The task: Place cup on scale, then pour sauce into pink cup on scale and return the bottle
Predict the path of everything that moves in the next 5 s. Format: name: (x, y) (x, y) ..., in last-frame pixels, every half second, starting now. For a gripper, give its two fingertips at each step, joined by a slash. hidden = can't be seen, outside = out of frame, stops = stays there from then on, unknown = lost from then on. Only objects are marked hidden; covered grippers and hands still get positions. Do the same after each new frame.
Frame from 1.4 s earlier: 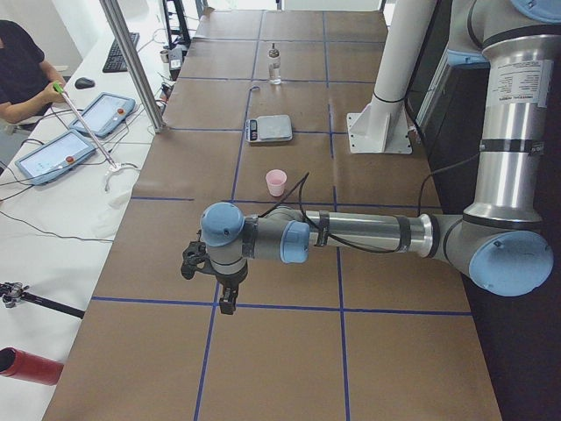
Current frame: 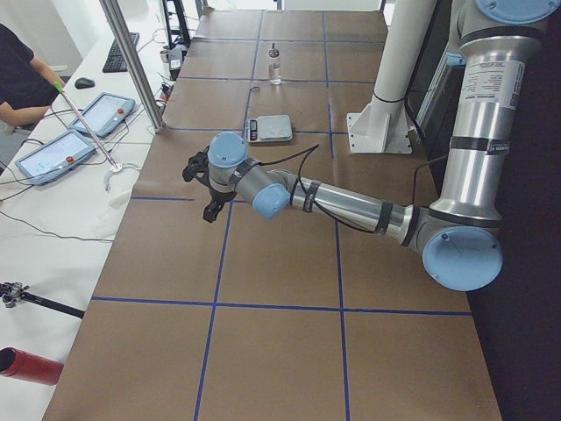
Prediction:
pink cup: hidden hidden (276, 182) (276, 182) (276, 182) (276, 179) (273, 154) (271, 128) (269, 110) (271, 113) (273, 116)
robot's left gripper: (213, 219)/(230, 197) (251, 191)/(253, 168) (272, 194)/(270, 173) (279, 199)/(277, 179) (283, 197)/(281, 180) (281, 188)/(281, 187) (265, 162)/(265, 161) (267, 123)/(267, 123) (277, 114)/(277, 113) (278, 117)/(278, 117) (278, 121)/(278, 121)

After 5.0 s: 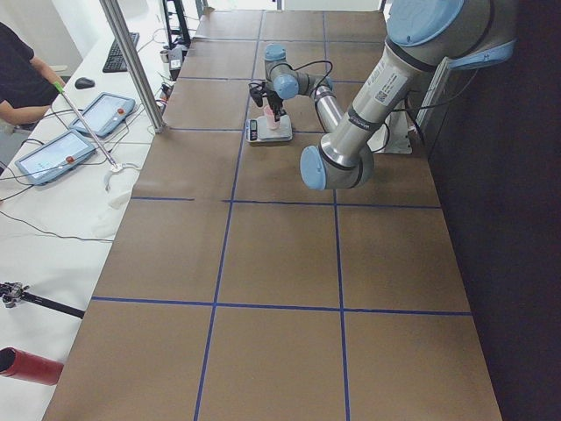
robot's left gripper: (278, 121)/(278, 121) (282, 118)/(277, 111) (282, 111)/(275, 96) (270, 118)/(266, 101) (256, 136)/(256, 118) (245, 155)/(247, 137) (243, 173)/(249, 155) (240, 207)/(251, 188) (231, 227)/(245, 208) stops
robot's right gripper: (276, 4)/outside (276, 4)/outside (276, 1)/outside outside (291, 13)/(294, 9) (295, 33)/(297, 28) (294, 49)/(296, 43) (288, 59)/(289, 51) (285, 68)/(286, 59) (283, 74)/(284, 64) (276, 74)/(278, 63)

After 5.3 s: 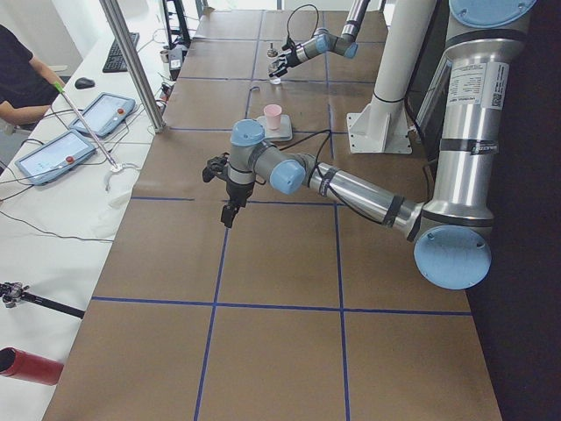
robot's left gripper: (229, 226)/(242, 207) (230, 223)/(243, 204) (233, 222)/(245, 202) (229, 224)/(242, 204) (218, 239)/(236, 220) (213, 254)/(232, 234) (210, 257)/(228, 237) (206, 258)/(225, 238) stops
robot's right gripper: (272, 77)/(274, 66) (268, 79)/(268, 71) (264, 74)/(264, 68) (261, 66)/(260, 57) (261, 70)/(258, 57) (265, 76)/(262, 62) (266, 77)/(264, 64) (265, 78)/(263, 66) (262, 73)/(260, 64) (261, 68)/(259, 61) (261, 68)/(259, 60)

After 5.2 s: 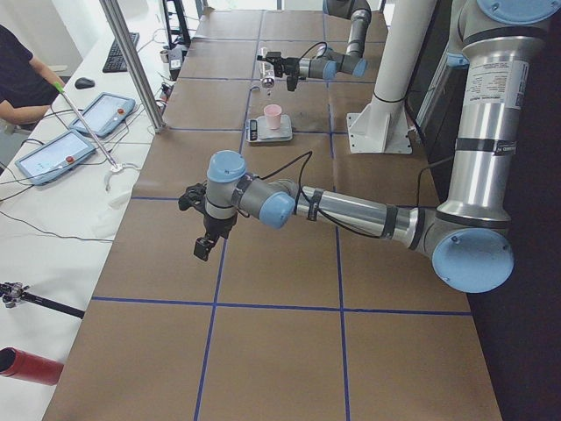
clear glass sauce bottle: (266, 72) (268, 74) (269, 74) (268, 66) (267, 58) (268, 55) (271, 58) (275, 62) stops
robot's left gripper: (204, 257)/(224, 238) (204, 255)/(223, 236) (203, 254)/(222, 234) (202, 253)/(222, 234) (202, 249)/(222, 230) stops
robot's right gripper: (262, 71)/(260, 62) (263, 80)/(261, 67) (265, 86)/(262, 72) (265, 85)/(263, 73) (264, 71)/(262, 61) (266, 65)/(267, 59) (268, 66)/(270, 60) (271, 74)/(273, 67) stops

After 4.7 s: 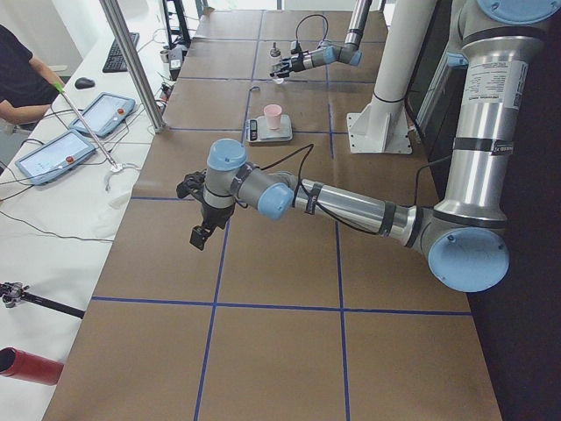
robot's left gripper: (201, 247)/(221, 228) (201, 247)/(221, 228) (200, 246)/(220, 227) (200, 245)/(220, 226) (200, 244)/(220, 226) (199, 243)/(219, 225) (199, 243)/(219, 224) (199, 243)/(219, 225) (202, 247)/(222, 228) (210, 254)/(229, 234) (228, 279)/(246, 257)
robot's right gripper: (272, 76)/(273, 69) (272, 77)/(274, 69) (273, 77)/(275, 67) (274, 77)/(276, 67) (277, 73)/(278, 64) (283, 72)/(283, 64) (294, 70)/(294, 60) (304, 60)/(303, 49) (295, 35)/(292, 26) (284, 15)/(280, 9) (288, 13)/(284, 8)

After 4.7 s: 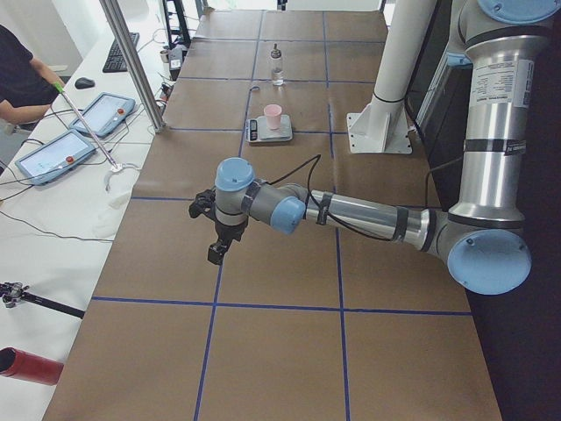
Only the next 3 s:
robot's left gripper: (219, 263)/(237, 241) (230, 297)/(248, 272) (233, 307)/(248, 279) (232, 307)/(246, 277) (231, 308)/(245, 277) (231, 307)/(243, 276) (231, 307)/(241, 275)

